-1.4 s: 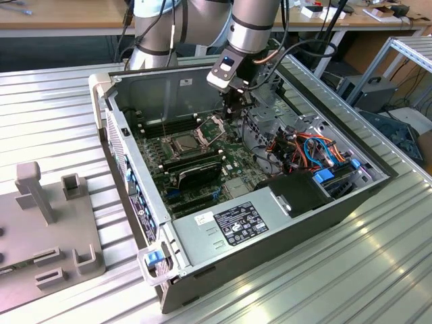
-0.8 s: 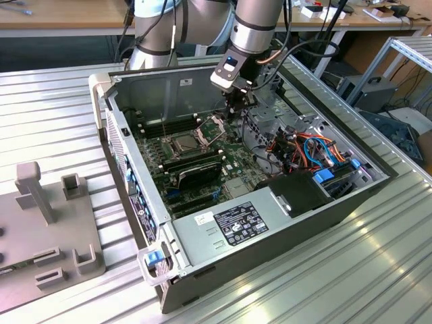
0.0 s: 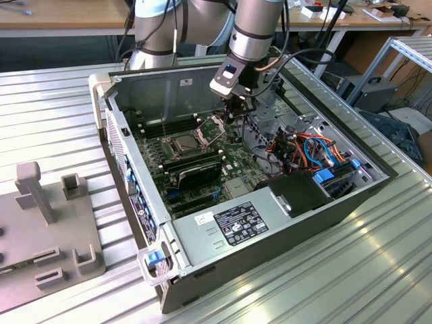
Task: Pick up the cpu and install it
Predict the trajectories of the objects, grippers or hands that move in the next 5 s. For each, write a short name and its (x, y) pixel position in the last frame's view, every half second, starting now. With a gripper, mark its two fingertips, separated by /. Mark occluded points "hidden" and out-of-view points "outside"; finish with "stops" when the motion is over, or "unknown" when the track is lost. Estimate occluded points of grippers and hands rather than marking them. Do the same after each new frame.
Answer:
metal CPU socket load plate: (210, 131) (210, 131) (209, 131) (209, 130) (209, 130) (207, 130) (204, 129) (194, 136) (186, 142) stops
gripper: (229, 121)/(229, 121) (229, 122)/(229, 122) (227, 123)/(227, 123) (224, 123)/(224, 123) (224, 124)/(224, 123) (222, 124)/(222, 124) (215, 125)/(215, 125) (208, 127)/(208, 127) (202, 128)/(202, 128) (202, 128)/(202, 128) (199, 130)/(199, 130)

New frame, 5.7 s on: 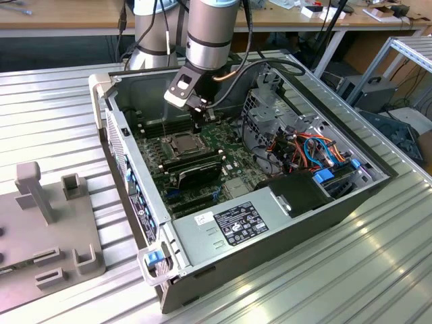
gripper: (197, 131)/(196, 131) (195, 132)/(195, 131) (189, 135)/(189, 135) (185, 137)/(185, 137) (181, 140)/(181, 139) (178, 141)/(178, 141) (178, 141)/(177, 141) stops

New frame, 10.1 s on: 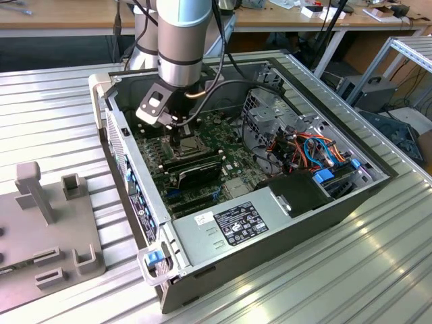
gripper: (176, 144)/(176, 143) (176, 139)/(176, 139) (177, 139)/(177, 139) (181, 138)/(181, 137) (188, 136)/(188, 136) (190, 136)/(189, 136) stops

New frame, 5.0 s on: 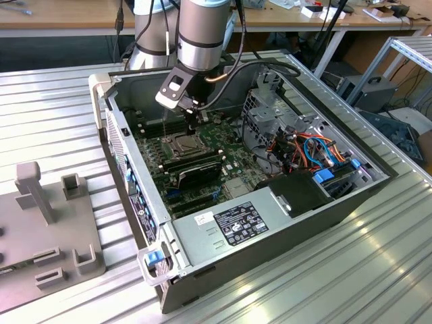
gripper: (191, 133)/(191, 132) (188, 133)/(188, 133) (183, 135)/(183, 134) (180, 135)/(180, 135) (180, 135)/(180, 135) (180, 132)/(180, 132) (180, 132)/(180, 132) (176, 133)/(176, 133) (171, 134)/(171, 134) (167, 135)/(167, 135) (167, 133)/(167, 133)

